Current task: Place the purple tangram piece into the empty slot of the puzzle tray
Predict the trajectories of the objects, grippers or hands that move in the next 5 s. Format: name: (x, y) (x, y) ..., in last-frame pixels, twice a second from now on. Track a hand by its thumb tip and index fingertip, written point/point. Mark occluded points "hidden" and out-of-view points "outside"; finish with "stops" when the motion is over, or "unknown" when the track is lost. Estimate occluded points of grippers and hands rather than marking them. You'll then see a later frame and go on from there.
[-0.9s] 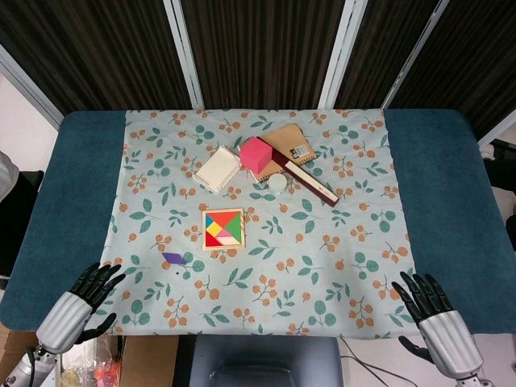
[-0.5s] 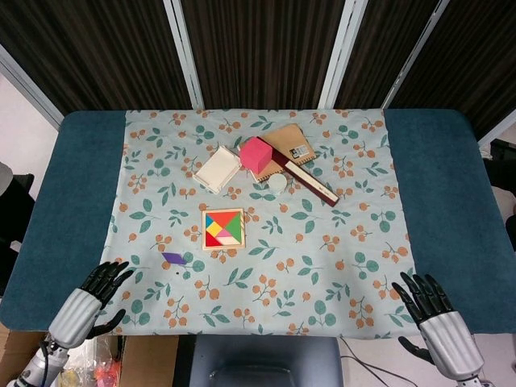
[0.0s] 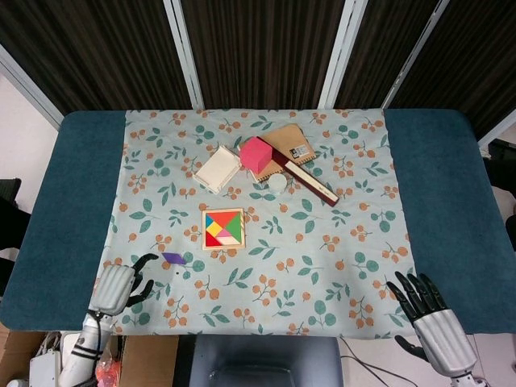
purple tangram piece: (173, 258) (173, 258) (173, 258) (173, 257) (180, 250) (208, 241) (228, 237) stops
left robot hand: (152, 281)/(157, 257) (179, 269)/(182, 249) (176, 265)/(179, 248) (173, 263)/(176, 251) (181, 256)/(182, 245) (209, 247)/(209, 236) (229, 244)/(229, 231) (232, 244)/(232, 232) (232, 244)/(231, 226) (227, 246)/(227, 226) (225, 249)/(226, 231)
right robot hand: (397, 338)/(388, 283) (398, 337)/(390, 281) (401, 337)/(394, 281) (400, 338)/(393, 282) (399, 338)/(391, 283) (399, 338)/(390, 282) (403, 338)/(397, 281) (408, 339)/(403, 281) stops

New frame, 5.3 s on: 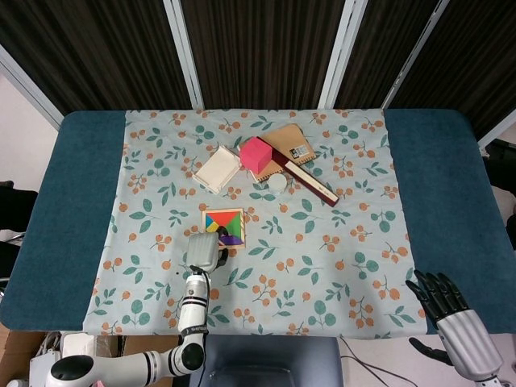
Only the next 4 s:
left robot hand: (226, 250)/(227, 235) (230, 253)/(232, 237) (246, 261)/(249, 238) (247, 262)/(250, 240) (241, 260)/(244, 241) (235, 257)/(239, 240) (231, 256)/(235, 239) (227, 262)/(235, 235) (117, 298)/(121, 259)
right robot hand: (411, 339)/(406, 281) (409, 340)/(404, 282) (410, 342)/(405, 283) (412, 341)/(407, 283) (412, 342)/(407, 284) (412, 343)/(407, 284) (411, 342)/(406, 284) (412, 343)/(407, 284) (401, 339)/(393, 284)

